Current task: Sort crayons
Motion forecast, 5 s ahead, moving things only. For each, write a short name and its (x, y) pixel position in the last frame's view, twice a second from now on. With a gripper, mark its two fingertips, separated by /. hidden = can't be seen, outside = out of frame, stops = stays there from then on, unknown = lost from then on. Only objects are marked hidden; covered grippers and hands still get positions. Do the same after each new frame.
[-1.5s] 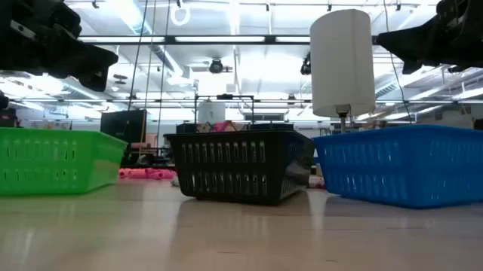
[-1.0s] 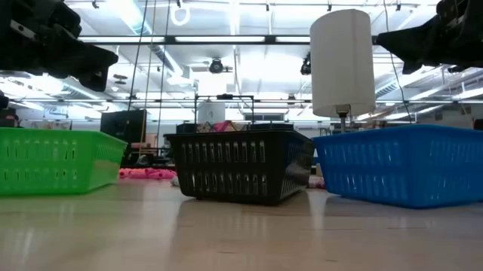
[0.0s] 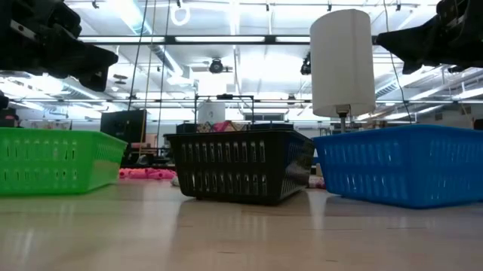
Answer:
robot's left gripper: (114, 58)/(111, 56) (114, 58)/(111, 56) (114, 57)/(112, 55) (116, 36)/(113, 33) (123, 15)/(121, 13) (141, 24)/(140, 22) (163, 30)/(163, 28) (169, 53)/(170, 47) (175, 64)/(178, 59) (184, 81)/(187, 78) (186, 77)/(189, 73)
robot's right gripper: (378, 37)/(377, 38) (378, 37)/(377, 38) (378, 37)/(377, 38) (383, 17)/(382, 18) (387, 7)/(386, 9) (367, 10)/(367, 12) (313, 28)/(313, 29) (273, 38)/(274, 39) (253, 64)/(255, 66) (276, 113)/(277, 114) (322, 159)/(324, 160)

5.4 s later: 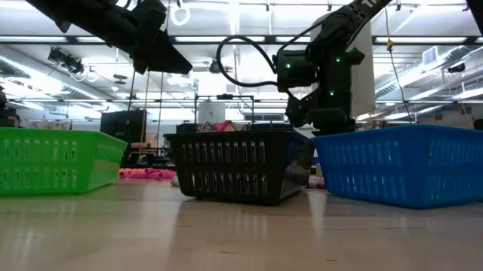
robot's left gripper: (189, 72)/(192, 68) (189, 72)/(192, 69) (189, 72)/(192, 69) (189, 72)/(192, 68) (189, 72)/(192, 68) (195, 54)/(199, 50) (198, 44)/(202, 38) stops
robot's right gripper: (330, 172)/(333, 172) (334, 177)/(336, 177) (335, 180)/(336, 180) (333, 178)/(333, 178) (324, 138)/(325, 138) (358, 83)/(358, 84) (444, 107)/(444, 107) outside outside outside outside

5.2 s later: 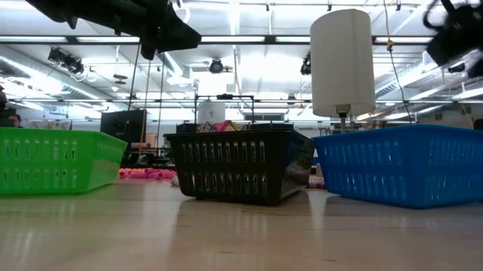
robot's left gripper: (198, 45)/(202, 39) (197, 47)/(201, 42) (184, 49)/(186, 43) (167, 59)/(166, 53) (163, 69)/(163, 61) (163, 69)/(163, 61) (163, 69)/(163, 61) (164, 68)/(163, 60) stops
robot's right gripper: outside (440, 103)/(436, 106) (370, 108)/(369, 110) (342, 128)/(342, 129) (329, 141)/(329, 141) (331, 156)/(331, 157) (340, 172)/(340, 172) (346, 183)/(346, 183) (347, 185)/(347, 184) (343, 175)/(343, 175) (337, 146)/(337, 146)

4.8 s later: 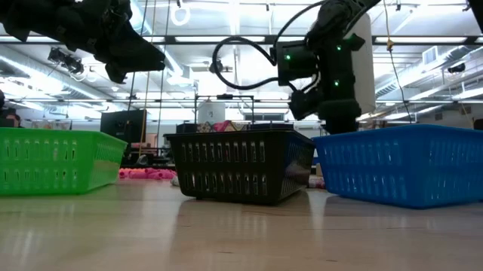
grey marker: hidden (344, 117) (407, 93) (445, 79) hidden hidden hidden hidden hidden hidden hidden
robot's left gripper: (165, 66)/(164, 57) (165, 66)/(164, 57) (165, 66)/(164, 57) (169, 61)/(169, 53) (170, 63)/(171, 55) (170, 63)/(171, 55) (170, 63)/(171, 54) (170, 62)/(171, 54) (171, 60)/(172, 51) (173, 51)/(174, 42) (173, 50)/(174, 41)
robot's right gripper: (341, 162)/(341, 162) (337, 116)/(338, 116) (381, 73)/(381, 74) (476, 101)/(476, 102) outside outside outside (477, 102)/(481, 105) (398, 107)/(401, 109) (367, 111)/(370, 113) (354, 136)/(356, 137)

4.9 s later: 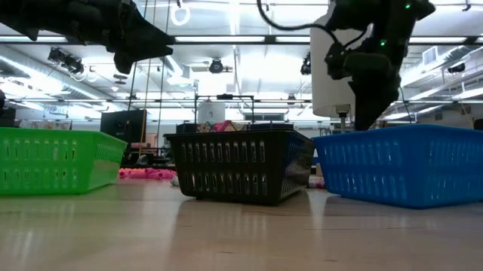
grey marker with dark cap: hidden hidden hidden hidden hidden hidden hidden hidden (360, 100) (386, 89) (428, 81)
robot's right gripper: (356, 131)/(359, 132) (337, 150)/(339, 152) (316, 166)/(318, 166) (322, 175)/(323, 174) (323, 175)/(324, 175) (329, 182)/(330, 181) (329, 181)/(329, 181) (322, 165)/(323, 165) (329, 110)/(329, 110) (362, 82)/(362, 82) (397, 78)/(398, 78)

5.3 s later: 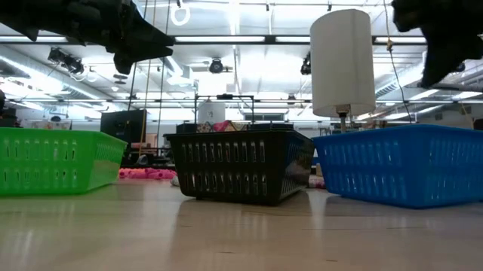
grey marker with dark cap: (453, 87) (477, 94) hidden hidden hidden hidden hidden hidden hidden hidden hidden
robot's left gripper: (173, 51)/(174, 42) (173, 51)/(174, 42) (175, 48)/(176, 40) (175, 48)/(177, 41) (175, 46)/(178, 38) (175, 46)/(178, 38) (175, 45)/(177, 38) (175, 45)/(177, 37) (175, 47)/(177, 39) (177, 49)/(179, 42) (184, 62)/(187, 56)
robot's right gripper: (427, 87)/(428, 88) (473, 94)/(474, 95) outside outside outside outside (470, 91)/(475, 95) (412, 91)/(414, 95) (374, 91)/(376, 94) (355, 115)/(357, 117) (324, 145)/(326, 146)

